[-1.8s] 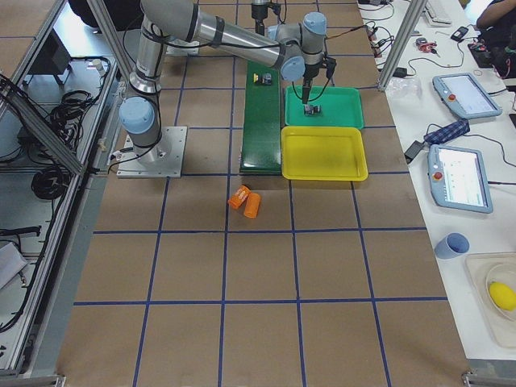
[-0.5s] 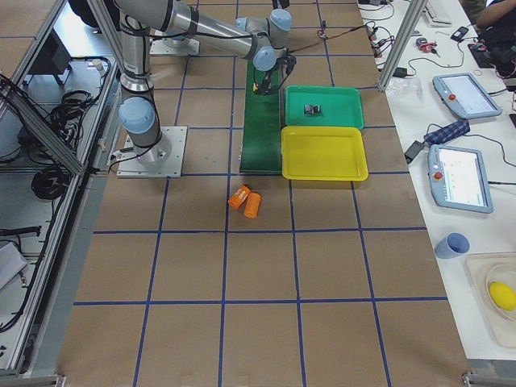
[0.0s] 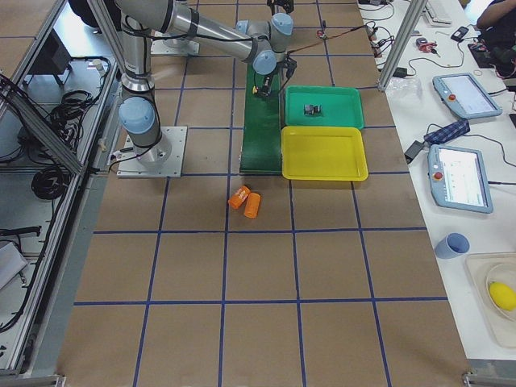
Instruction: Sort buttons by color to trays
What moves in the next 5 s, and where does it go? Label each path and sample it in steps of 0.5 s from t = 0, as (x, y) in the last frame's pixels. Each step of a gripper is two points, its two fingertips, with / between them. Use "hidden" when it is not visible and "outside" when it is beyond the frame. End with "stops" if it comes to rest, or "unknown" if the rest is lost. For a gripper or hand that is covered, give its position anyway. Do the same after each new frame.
yellow push button: (261, 92) (277, 90) (293, 117) (309, 146) (313, 158) stops
yellow push button: hidden hidden hidden (264, 72) (264, 74) (264, 76) hidden hidden hidden hidden (264, 93)
robot's left gripper: (271, 16)/(284, 20) (269, 25)/(283, 29) (269, 29)/(283, 33) (273, 33)/(280, 35) (273, 25)/(279, 28) (273, 22)/(276, 26) (266, 29)/(266, 34) (261, 35)/(261, 40) (261, 42)/(261, 47) (264, 46)/(264, 54) (274, 27)/(273, 37)
robot's right gripper: (264, 90)/(263, 96) (279, 89)/(277, 95) (301, 114)/(300, 121) (314, 147)/(314, 154) (316, 151)/(315, 162) (314, 137)/(313, 154) (299, 117)/(297, 134) (283, 106)/(281, 122) (275, 96)/(272, 113) (269, 85)/(265, 100) (270, 84)/(265, 98)

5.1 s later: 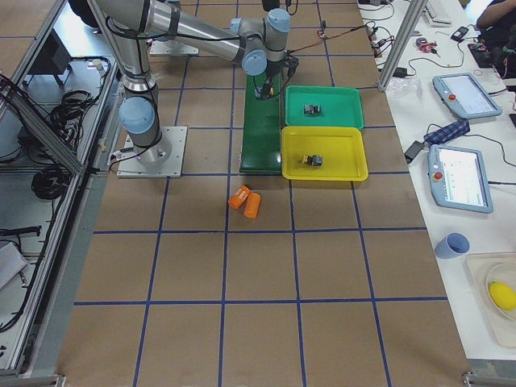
yellow push button: (264, 93) (265, 95) (265, 98) (276, 103) (295, 111) (311, 134) (316, 141) (318, 144) stops
robot's left gripper: (275, 23)/(274, 34) (269, 0)/(271, 9) outside outside outside outside outside outside stops
robot's right gripper: (269, 84)/(265, 98) (266, 86)/(262, 99) (264, 95)/(261, 104) (270, 94)/(269, 99) (293, 111)/(293, 117) (312, 135)/(312, 141) (317, 143)/(317, 149) (318, 131)/(318, 146) (297, 99)/(297, 115) (274, 90)/(273, 105) (267, 91)/(264, 106)

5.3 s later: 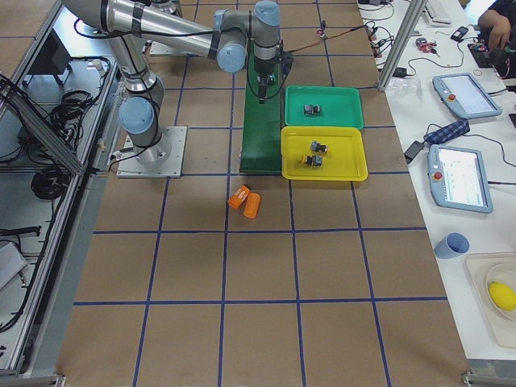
green push button: (265, 80) (265, 83) (265, 86) (270, 87) (280, 87) (289, 87) (300, 97) (311, 107) (322, 116) stops
robot's right gripper: (264, 88)/(262, 103) (264, 75)/(262, 91) (267, 76)/(265, 91) (266, 84)/(264, 97) (268, 90)/(267, 96) (293, 88)/(292, 94) (315, 102)/(315, 109) (323, 105)/(322, 116) (316, 95)/(315, 111) (293, 74)/(291, 89) (269, 62)/(268, 78)

